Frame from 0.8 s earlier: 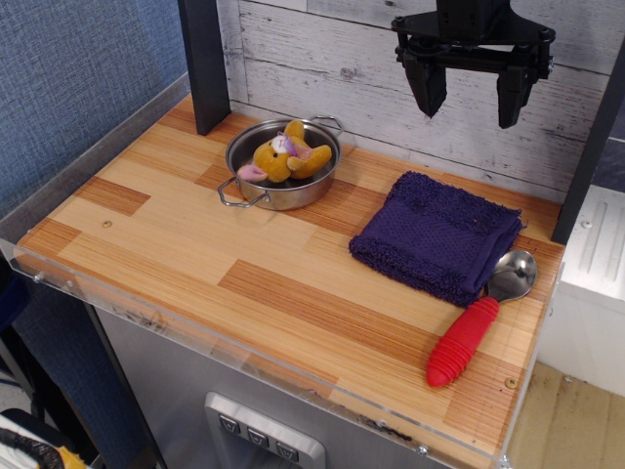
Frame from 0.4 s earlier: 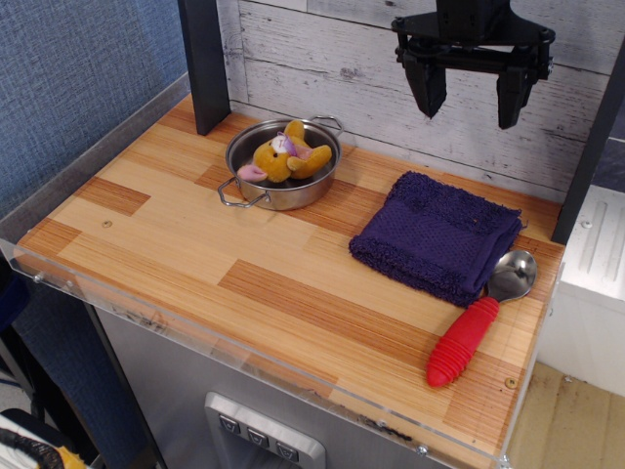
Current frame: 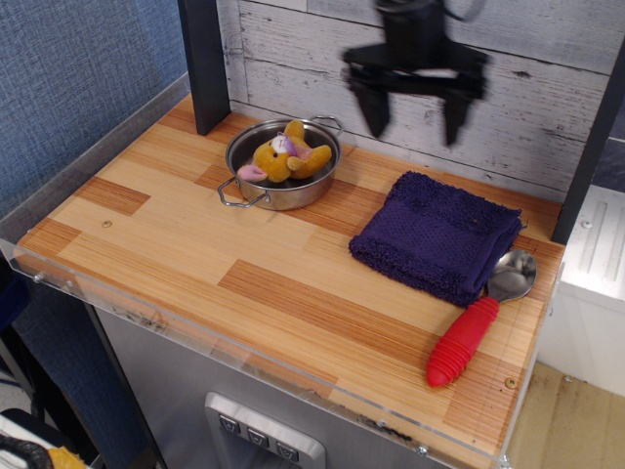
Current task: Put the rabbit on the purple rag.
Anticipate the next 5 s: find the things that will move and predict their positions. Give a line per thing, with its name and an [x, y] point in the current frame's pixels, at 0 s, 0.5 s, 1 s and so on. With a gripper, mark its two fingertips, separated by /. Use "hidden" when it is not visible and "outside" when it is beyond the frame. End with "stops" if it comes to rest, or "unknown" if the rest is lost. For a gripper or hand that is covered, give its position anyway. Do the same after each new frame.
yellow plush rabbit: [288, 157] [288, 157] [288, 157] [288, 157] [291, 160] [295, 162] [305, 163] [310, 140] [344, 109] [424, 115] [454, 165]
steel pot: [283, 164] [283, 164] [283, 164] [283, 164] [283, 164] [286, 165] [296, 166] [300, 167] stops
black robot gripper: [377, 138]/[450, 147] [283, 126]/[350, 129] [251, 132]/[318, 134] [236, 141]/[302, 144] [252, 158]/[314, 161] [266, 165]/[312, 168] [288, 170]/[307, 171] [291, 144]/[309, 145] [324, 114]/[342, 116] [401, 118]/[419, 121] [430, 166]/[450, 170]

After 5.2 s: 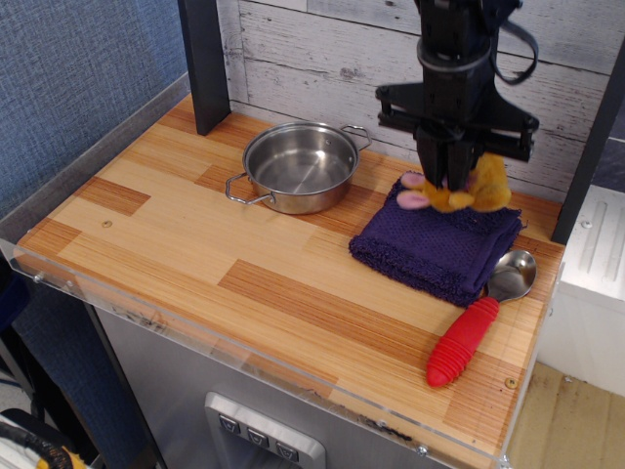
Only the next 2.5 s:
yellow plush rabbit: [459, 187] [444, 211] [430, 220] stops
purple rag: [436, 237] [434, 238] [428, 238] [422, 236] stops
black robot gripper: [435, 188]/[455, 191] [420, 213]/[440, 217] [396, 223]/[429, 231] [372, 219]/[435, 235] [364, 194]/[438, 212] [357, 142]/[436, 158]

